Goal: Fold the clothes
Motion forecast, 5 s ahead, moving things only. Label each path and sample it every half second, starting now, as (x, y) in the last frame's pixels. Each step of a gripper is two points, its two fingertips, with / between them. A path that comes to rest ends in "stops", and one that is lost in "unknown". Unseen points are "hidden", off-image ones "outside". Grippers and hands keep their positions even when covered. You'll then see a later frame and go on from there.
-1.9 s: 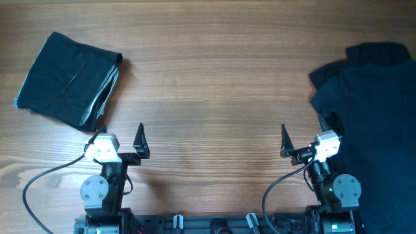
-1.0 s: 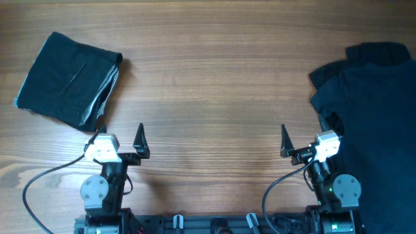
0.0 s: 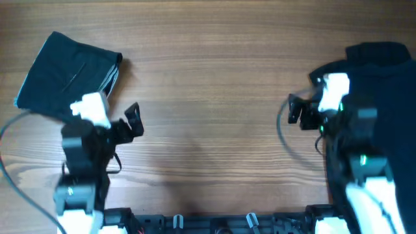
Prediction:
dark navy t-shirt with white logo: (375, 144) (375, 144) (375, 144) (375, 144) (371, 132) (335, 115) (279, 111) (270, 115) (251, 111) (218, 108) (216, 102)
robot's left gripper: (103, 112)/(137, 107) (107, 105)/(139, 97) (108, 105)/(140, 97) (108, 105)/(140, 97) (108, 105)/(140, 97) (108, 105)/(140, 97) (116, 98)/(147, 91) (178, 111)/(201, 112) (142, 94)/(142, 94) (135, 115)/(135, 115) (134, 114)/(135, 114)
robot's right gripper: (290, 97)/(325, 95) (329, 91)/(360, 100) (327, 103)/(349, 109) (329, 109)/(344, 113) (342, 101)/(342, 101) (282, 32)/(282, 31) (195, 91)/(214, 78) (271, 92)/(304, 96) (273, 87)/(305, 92) (244, 91)/(261, 89) (247, 64)/(248, 64)

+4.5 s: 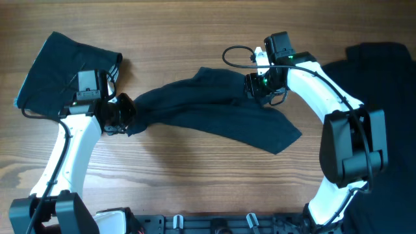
dark navy t-shirt with white logo: (218, 108) (216, 102) (214, 97) (213, 96) (214, 102) (214, 109) (210, 111) (200, 108) (196, 107) (196, 107) (213, 83)
robot's left gripper: (135, 115)/(135, 115) (134, 114)/(135, 114) (130, 100)/(135, 96) (145, 96)/(151, 91) (143, 96)/(152, 91) (142, 96)/(151, 90) (195, 121)/(211, 121) (177, 119)/(177, 119) (137, 97)/(137, 97) (137, 98)/(137, 97) (140, 77)/(140, 77)
robot's right gripper: (244, 91)/(261, 89) (247, 64)/(248, 64) (261, 76)/(292, 76) (231, 68)/(249, 71) (234, 72)/(235, 72) (195, 132)/(201, 130) (268, 82)/(291, 87) (273, 85)/(305, 94) (257, 96)/(280, 111) (260, 100)/(274, 108) (282, 83)/(282, 83)

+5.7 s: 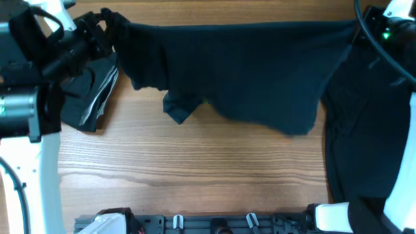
dark navy t-shirt with white logo: (239, 68) (211, 10) (231, 89) (250, 98) (250, 98) (250, 98) (249, 90) (254, 65) (306, 99) stops
robot's left gripper: (116, 18)/(116, 18) outside (138, 92)/(138, 92) (167, 111)/(192, 108) (191, 131)/(206, 132) (192, 133)/(194, 134) (193, 133)/(193, 133) (87, 27)/(87, 27) (166, 41)/(174, 40) (259, 120)/(273, 125) (254, 122)/(270, 126)
robot's right gripper: (359, 21)/(360, 21) outside (330, 72)/(331, 72) (353, 90)/(353, 91) (353, 89)/(353, 89) (353, 89)/(353, 89) (352, 89)/(353, 89) (365, 30)/(366, 30) (360, 33)/(361, 33) (363, 38)/(364, 38) (363, 41)/(363, 41)

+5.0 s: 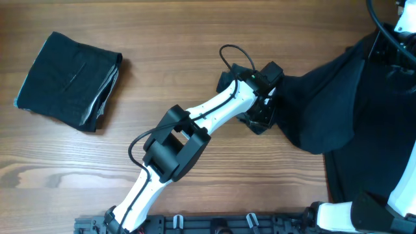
dark navy t-shirt with white logo: (306, 99) (306, 99) (306, 99) (277, 71) (246, 42) (214, 13) (224, 75) (227, 86) (225, 84) (218, 95) (207, 103)
robot's left gripper: (254, 122)/(270, 126) (263, 132)/(276, 137) (258, 126)/(260, 127) (188, 57)/(188, 57) (121, 13)/(121, 13) outside (154, 87)/(154, 87) (157, 103)/(157, 103) (144, 106)/(163, 98) (148, 127)/(148, 127) (121, 129)/(143, 121)
robot's right gripper: (363, 41)/(363, 41) (362, 42)/(363, 42) (362, 43)/(363, 43) (359, 42)/(360, 42) (339, 21)/(340, 21) outside (320, 85)/(320, 85) (317, 90)/(319, 90) (297, 87)/(317, 92) (297, 119)/(301, 120) (290, 106)/(307, 110)

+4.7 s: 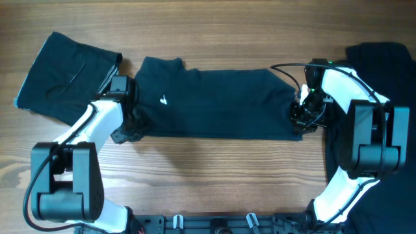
dark navy t-shirt with white logo: (213, 103) (203, 102) (207, 105) (207, 105) (207, 105) (207, 105) (207, 105) (207, 105) (208, 105) (210, 106) (212, 108)
robot's left gripper: (132, 136)/(134, 135) (121, 83)/(149, 73) (128, 71)/(154, 62) (146, 55)/(169, 50) (149, 63)/(161, 61) (155, 66)/(155, 66) (139, 58)/(158, 53) (154, 64)/(161, 62) (159, 72)/(159, 72) (153, 82)/(153, 82) (151, 82)/(151, 82)
robot's right gripper: (294, 133)/(299, 134) (288, 101)/(305, 106) (288, 131)/(318, 137) (270, 99)/(296, 106) (270, 98)/(296, 106) (275, 91)/(300, 96) (277, 90)/(301, 95) (277, 90)/(301, 96) (281, 85)/(307, 91) (272, 59)/(295, 61) (268, 78)/(277, 79)

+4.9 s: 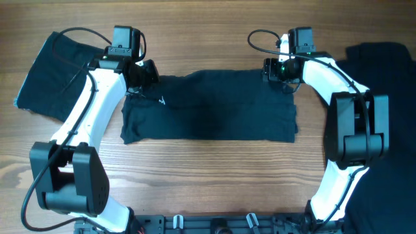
dark navy t-shirt with white logo: (210, 107) (216, 111) (219, 119) (219, 129) (219, 130) (218, 132) (218, 132) (212, 125) (215, 128) stops
robot's left gripper: (151, 82)/(151, 82) (150, 89)/(150, 89) (141, 118)/(141, 118) (141, 134)/(141, 134) (145, 135)/(145, 135) (146, 120)/(149, 119) (167, 123)/(185, 121) (175, 94)/(175, 94) (165, 127)/(165, 127) (158, 133)/(170, 133) (160, 128)/(171, 128)
robot's right gripper: (263, 74)/(281, 75) (274, 82)/(275, 82) (294, 110)/(296, 110) (290, 115)/(306, 116) (289, 119)/(293, 120) (299, 135)/(307, 136) (298, 133)/(310, 134) (298, 132)/(310, 133) (298, 131)/(312, 133) (288, 121)/(305, 126) (294, 136)/(297, 137)

